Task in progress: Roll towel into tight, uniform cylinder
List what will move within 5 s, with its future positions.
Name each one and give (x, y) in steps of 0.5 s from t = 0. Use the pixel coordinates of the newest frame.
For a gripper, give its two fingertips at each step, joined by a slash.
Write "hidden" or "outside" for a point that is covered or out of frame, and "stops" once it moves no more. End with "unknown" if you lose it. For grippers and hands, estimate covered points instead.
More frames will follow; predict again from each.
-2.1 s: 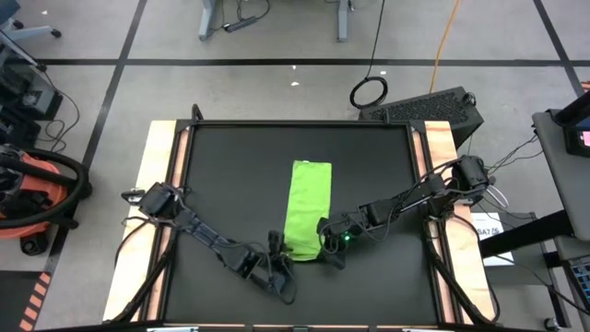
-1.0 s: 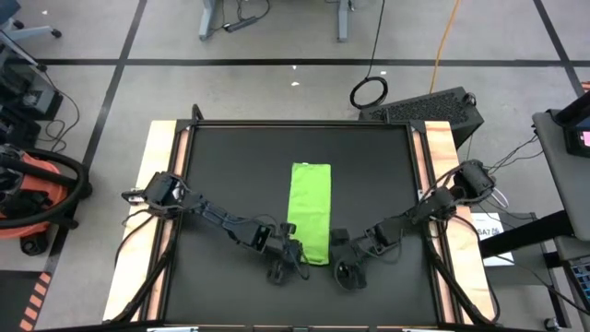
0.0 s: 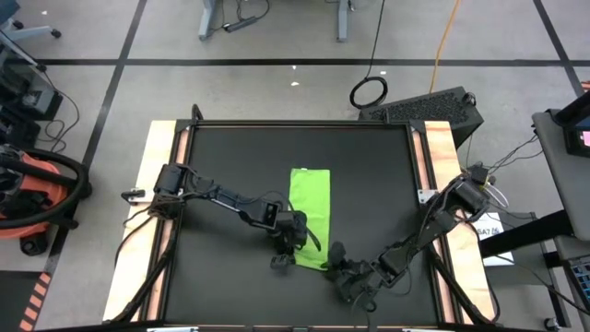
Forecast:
left gripper: (298, 254)/(296, 256) (296, 254)/(294, 256) (296, 254)/(294, 257) (296, 255)/(294, 257) (295, 255)/(293, 259) (292, 257)/(290, 268) (292, 260)/(286, 274) (293, 262)/(285, 275) (292, 263)/(288, 275) (291, 267)/(288, 275) (291, 270)/(288, 276)

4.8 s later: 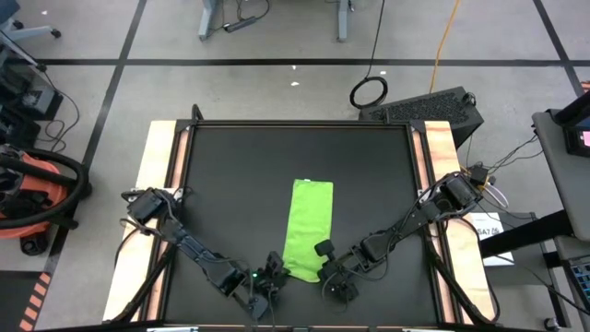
right gripper: (318, 273)/(320, 277) (318, 273)/(320, 277) (318, 273)/(320, 277) (319, 275)/(320, 278) (319, 278)/(321, 282) (318, 278)/(320, 282) (319, 274)/(321, 278) (322, 269)/(324, 273) (326, 264)/(328, 268) (336, 269)/(339, 277) (339, 275)/(343, 288)

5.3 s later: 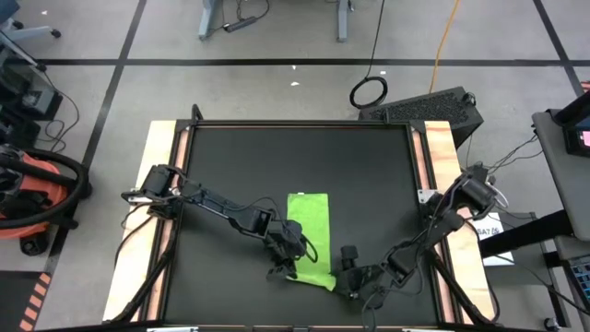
left gripper: (297, 274)/(295, 278) (298, 273)/(296, 276) (299, 273)/(297, 276) (295, 275)/(293, 279) (288, 272)/(286, 276) (285, 271)/(283, 278) (280, 266)/(278, 281) (281, 269)/(279, 281) (285, 268)/(282, 277) stops
right gripper: (330, 273)/(334, 290) (331, 276)/(333, 290) (327, 277)/(331, 290) (325, 281)/(328, 288) (319, 279)/(320, 283) (320, 277)/(321, 281) (320, 277)/(321, 280) (319, 277)/(320, 280) (318, 277)/(319, 281) (317, 278)/(318, 281) (323, 275)/(324, 283)

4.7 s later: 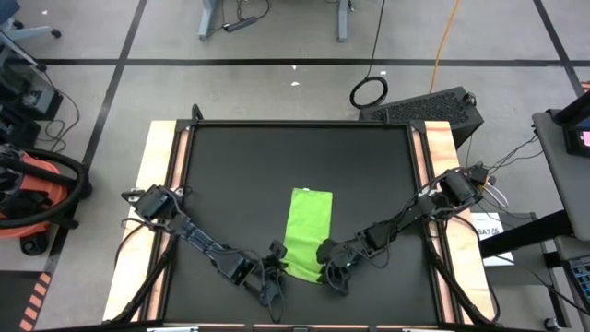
green towel: (307, 236) (308, 239) (311, 240) (311, 238) (312, 239) (311, 240) (306, 246) stops
left gripper: (289, 264)/(285, 273) (289, 270)/(286, 276) (297, 272)/(295, 277) (297, 269)/(295, 273) (297, 269)/(295, 273) (296, 271)/(295, 274) (290, 277)/(288, 281) (286, 277)/(284, 281) (285, 276)/(282, 283) (286, 275)/(281, 284) (281, 272)/(278, 286)
right gripper: (317, 278)/(318, 281) (327, 274)/(327, 285) (328, 274)/(330, 287) (326, 271)/(329, 288) (325, 272)/(330, 289) (325, 274)/(330, 286) (321, 281)/(324, 288) stops

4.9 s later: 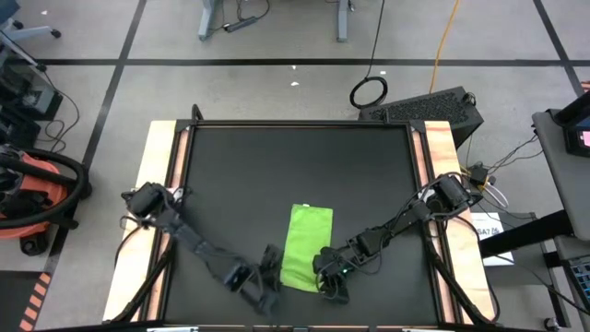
green towel: (307, 248) (307, 248) (308, 248) (309, 249) (310, 249) (311, 249) (309, 251) (306, 258) (304, 262) stops
left gripper: (280, 271)/(277, 286) (286, 277)/(279, 287) (290, 273)/(284, 282) (292, 272)/(288, 280) (294, 274)/(291, 280) (295, 276)/(293, 280) (296, 281)/(295, 284) (295, 288)/(293, 291) (292, 291)/(290, 295) (289, 292)/(285, 297) (287, 293)/(282, 299)
right gripper: (318, 281)/(320, 286) (318, 281)/(320, 286) (317, 281)/(319, 286) (317, 281)/(322, 291) (320, 281)/(326, 293) (325, 283)/(330, 294) (324, 281)/(328, 293) (322, 289)/(324, 296) (319, 294)/(322, 298) (317, 292)/(320, 297) (315, 290)/(319, 296)

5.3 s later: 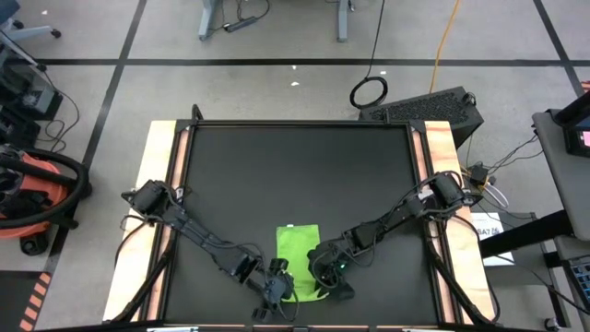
green towel: (301, 264) (300, 263) (302, 262) (302, 261) (302, 259) (302, 258) (302, 258) (303, 257) (304, 256) (307, 236) (310, 215)
left gripper: (289, 290)/(283, 299) (292, 289)/(287, 296) (292, 289)/(289, 294) (291, 288)/(288, 293) (291, 289)/(288, 294) (291, 289)/(288, 294) (291, 288)/(288, 293) (291, 287)/(288, 292) (292, 286)/(289, 290) (295, 264)/(293, 268) (299, 242)/(296, 245)
right gripper: (314, 290)/(318, 296) (313, 288)/(317, 296) (312, 285)/(318, 295) (311, 280)/(321, 295) (310, 284)/(320, 297) (309, 284)/(319, 297) (309, 282)/(318, 298) (309, 281)/(317, 297) (311, 285)/(316, 292) (311, 264)/(315, 271) (311, 243)/(313, 249)

